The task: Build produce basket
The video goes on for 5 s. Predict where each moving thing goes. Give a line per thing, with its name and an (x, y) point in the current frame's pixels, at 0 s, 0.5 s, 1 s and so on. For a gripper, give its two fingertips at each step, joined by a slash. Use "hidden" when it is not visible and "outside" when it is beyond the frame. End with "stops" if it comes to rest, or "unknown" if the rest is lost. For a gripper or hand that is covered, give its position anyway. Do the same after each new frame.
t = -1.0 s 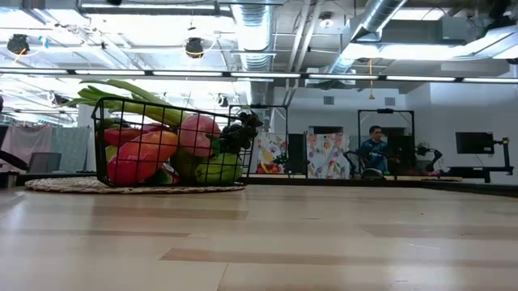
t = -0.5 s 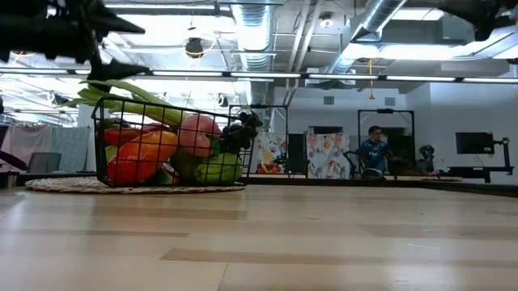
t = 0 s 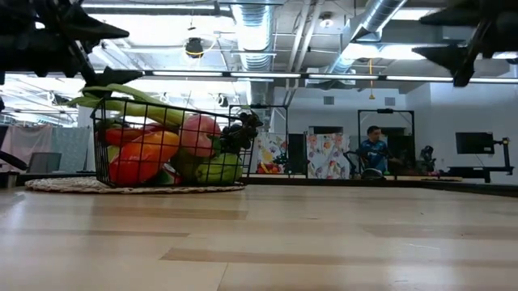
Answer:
robot's left gripper: (142, 75)/(131, 40) (140, 74)/(126, 39) (135, 65)/(111, 25) (136, 70)/(114, 33) stops
robot's right gripper: (426, 10)/(417, 41) (404, 63)/(403, 86) (398, 71)/(400, 93) (396, 79)/(401, 97) stops

